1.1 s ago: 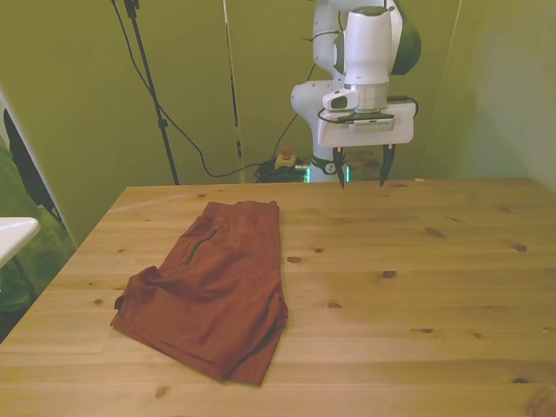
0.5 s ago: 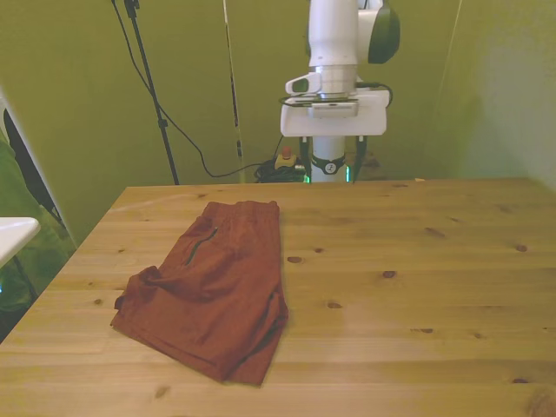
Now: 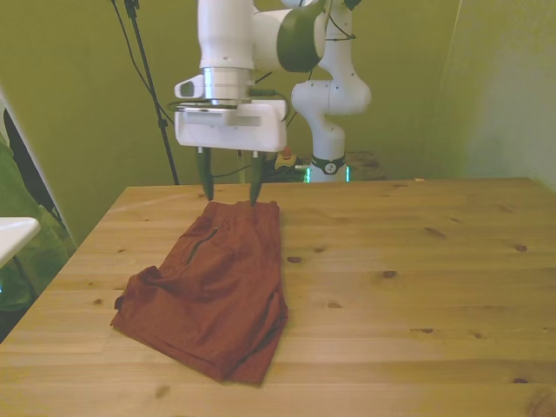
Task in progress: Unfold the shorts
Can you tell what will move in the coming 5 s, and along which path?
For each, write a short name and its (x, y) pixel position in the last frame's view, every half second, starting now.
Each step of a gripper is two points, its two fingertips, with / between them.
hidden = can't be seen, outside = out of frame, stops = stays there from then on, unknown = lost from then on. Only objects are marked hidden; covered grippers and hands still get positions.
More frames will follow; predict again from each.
rust-red shorts: (214, 295) (214, 295) (214, 295) (214, 295) (214, 295) (214, 295) (214, 295) (217, 296) (248, 303) (279, 309) (285, 311)
gripper: (217, 197)/(255, 202) (145, 223)/(173, 233) (127, 263)/(150, 276) (148, 289)/(171, 302) (156, 294)/(173, 303) (163, 300)/(172, 304) (166, 299)/(166, 299) (218, 270)/(218, 270) (371, 276)/(371, 276) (420, 301)/(420, 301) (429, 294)/(438, 295)

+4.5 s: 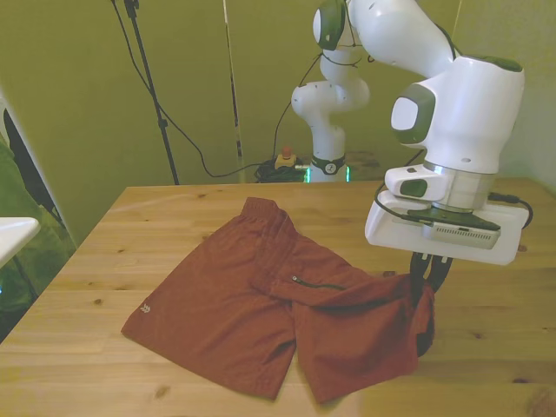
rust-red shorts: (279, 309) (285, 311) (290, 313) (294, 314) (294, 314) (294, 314) (294, 314) (294, 314) (294, 313) (297, 311) (304, 305)
gripper: (420, 301)/(420, 301) (429, 294)/(438, 295) (359, 237)/(387, 241) (267, 244)/(312, 240) (245, 265)/(286, 256) (240, 277)/(280, 268) (244, 282)/(278, 274) (250, 281)/(269, 276) (256, 279)/(259, 278) (294, 253)/(294, 253) (371, 206)/(371, 206)

